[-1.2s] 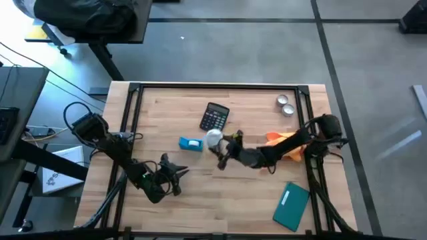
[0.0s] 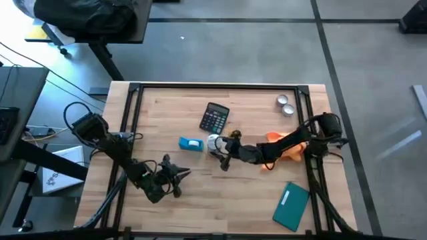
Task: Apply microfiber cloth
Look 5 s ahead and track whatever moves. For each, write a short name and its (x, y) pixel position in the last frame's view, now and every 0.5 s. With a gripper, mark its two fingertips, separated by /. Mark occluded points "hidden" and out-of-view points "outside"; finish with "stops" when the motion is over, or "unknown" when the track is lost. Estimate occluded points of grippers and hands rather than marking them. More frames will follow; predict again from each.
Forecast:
left gripper: (190, 169)/(191, 172) (192, 173)/(192, 177) (188, 173)/(188, 177) (184, 160)/(184, 164) (181, 145)/(181, 149) (177, 138)/(177, 141) (174, 134)/(174, 137) (171, 133)/(171, 134) (169, 138)/(169, 140) (167, 142)/(167, 143) (167, 142)/(167, 143)
right gripper: (209, 152)/(217, 138) (229, 162)/(233, 145) (249, 157)/(251, 143) (260, 147)/(260, 142) (270, 141)/(270, 139) (274, 137)/(274, 135) (271, 135)/(271, 133) stops

